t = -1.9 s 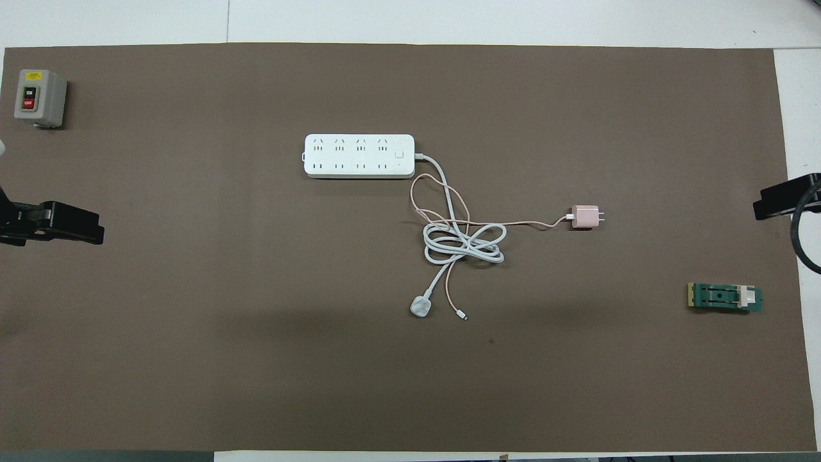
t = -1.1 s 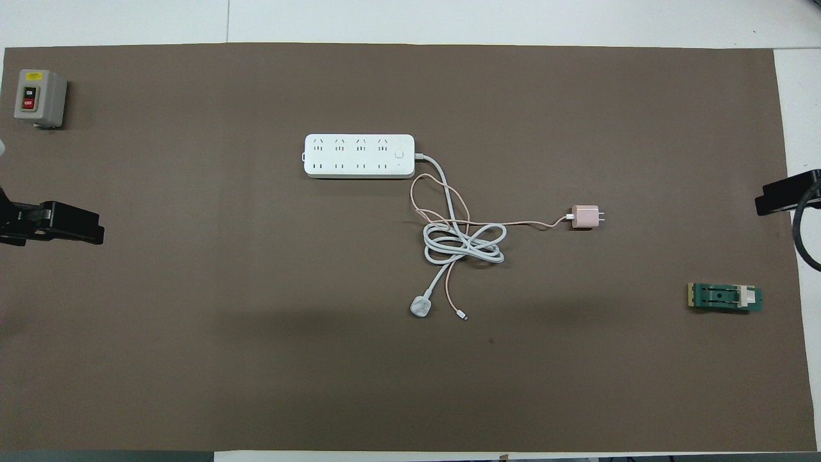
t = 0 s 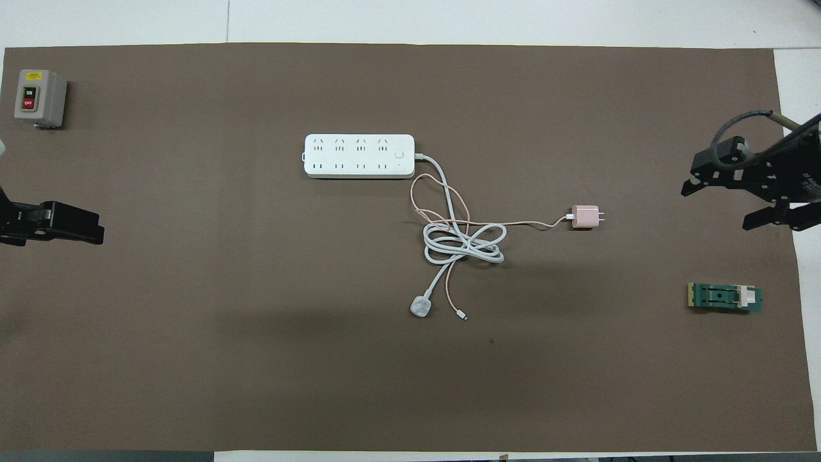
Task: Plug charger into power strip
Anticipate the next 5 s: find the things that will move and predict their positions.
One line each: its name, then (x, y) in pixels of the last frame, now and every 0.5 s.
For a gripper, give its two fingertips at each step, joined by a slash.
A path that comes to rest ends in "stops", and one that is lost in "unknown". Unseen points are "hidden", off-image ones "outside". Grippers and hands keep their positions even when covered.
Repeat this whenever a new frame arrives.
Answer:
pink charger: (585, 217) (585, 217) (585, 217) (585, 217) (585, 217) (585, 217) (584, 220) (582, 221) (569, 200) (520, 176) (451, 171)
robot's left gripper: (95, 236)/(22, 238) (95, 236)/(22, 238) (95, 236)/(22, 238) (95, 236)/(22, 238) (95, 236)/(22, 238) (92, 235)/(18, 239) (133, 226)/(88, 239) (216, 223)/(206, 235) (295, 211)/(301, 221) (340, 207)/(346, 217) (353, 201)/(358, 212)
robot's right gripper: (746, 221)/(688, 190) (680, 216)/(645, 168) (629, 216)/(612, 166) (612, 222)/(599, 176) (600, 238)/(586, 194) (598, 239)/(586, 196) (595, 241)/(585, 201) (589, 231)/(583, 210) (580, 211)/(574, 189) (532, 185)/(527, 161) (460, 182)/(456, 157)

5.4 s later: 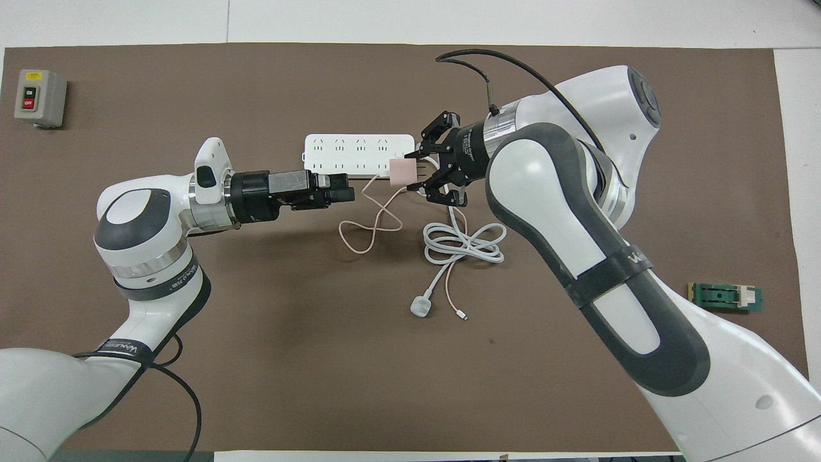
pink charger: (403, 172) (378, 165) (376, 164) (376, 164) (376, 164) (376, 164) (376, 164) (376, 164) (375, 162) (378, 161) (377, 153)
robot's left gripper: (345, 178)/(351, 190) (317, 134)/(326, 152) (329, 142)/(336, 161) (350, 155)/(354, 172) (362, 160)/(364, 177) (370, 161)/(370, 177) (369, 155)/(370, 172) (368, 154)/(370, 172) (376, 156)/(377, 166) (381, 157)/(381, 163) (380, 149)/(380, 156)
robot's right gripper: (411, 185)/(409, 159) (384, 181)/(383, 154) (386, 178)/(386, 151) (384, 180)/(383, 153) (384, 180)/(383, 153) (384, 179)/(383, 152) (384, 179)/(383, 152) (384, 179)/(383, 152) (383, 177)/(383, 150) (384, 177)/(384, 147) (399, 181)/(400, 127)

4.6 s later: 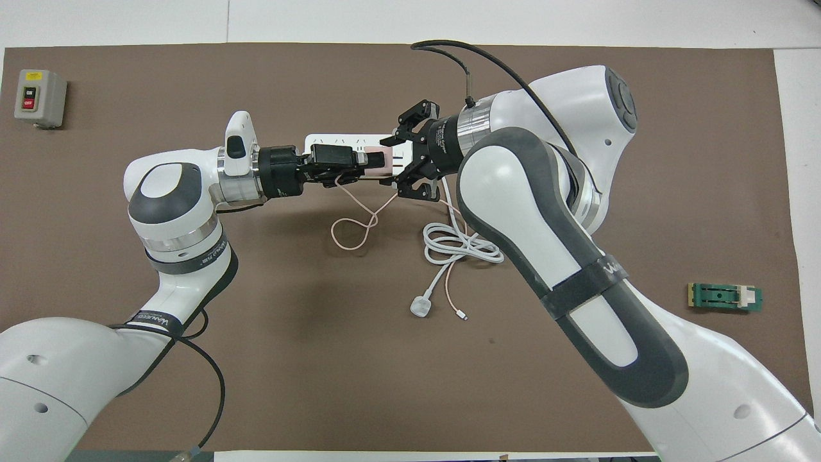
pink charger: (378, 160) (376, 152) (361, 139) (324, 139) (296, 142) (270, 146) (255, 151) (232, 159) (238, 157) (288, 162) (303, 157)
robot's left gripper: (382, 157)/(382, 163) (379, 148)/(379, 154) (364, 135)/(362, 142) (328, 135)/(319, 142) (297, 146)/(284, 153) (278, 140)/(264, 147) (258, 141)/(245, 153) (246, 152)/(232, 165) (237, 144)/(231, 162) (288, 155)/(288, 173) (307, 146)/(309, 162)
robot's right gripper: (385, 179)/(385, 145) (403, 179)/(405, 124) (472, 142)/(477, 85) (551, 145)/(540, 84) (625, 154)/(584, 115) (704, 157)/(644, 147) (779, 182)/(711, 185) (801, 219)/(729, 222) (809, 211)/(736, 214) stops

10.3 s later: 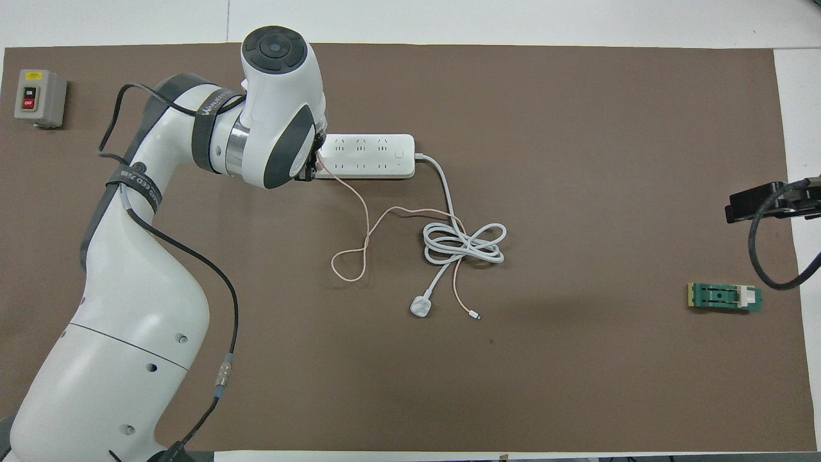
robot's left gripper: (312, 154)/(311, 169) (313, 150)/(312, 165) (315, 153)/(313, 168) (316, 156)/(315, 171) (316, 156)/(315, 171) (317, 157)/(315, 172) (317, 158)/(316, 173) (318, 151)/(314, 189) (309, 130)/(298, 178) (257, 130)/(219, 173) (134, 153)/(67, 175)

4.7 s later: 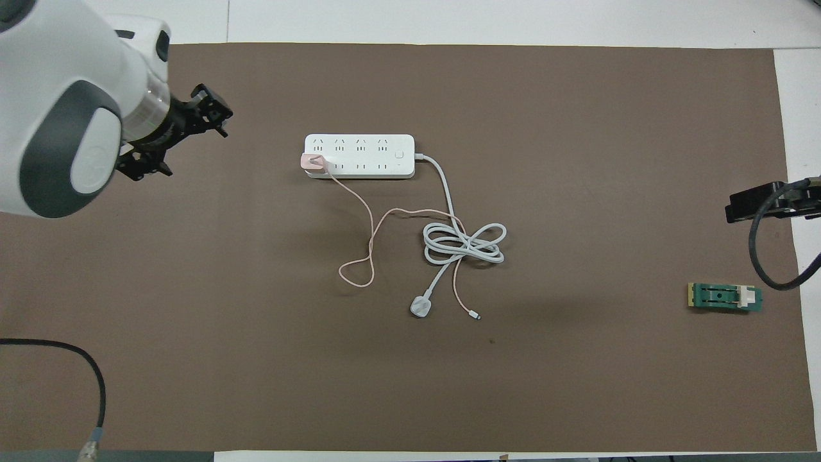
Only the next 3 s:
robot's left gripper: (220, 132)/(170, 168) (93, 174)/(20, 191) (74, 203)/(0, 220) (85, 208)/(11, 216) (99, 210)/(27, 215) (103, 210)/(31, 216) (110, 205)/(39, 215)

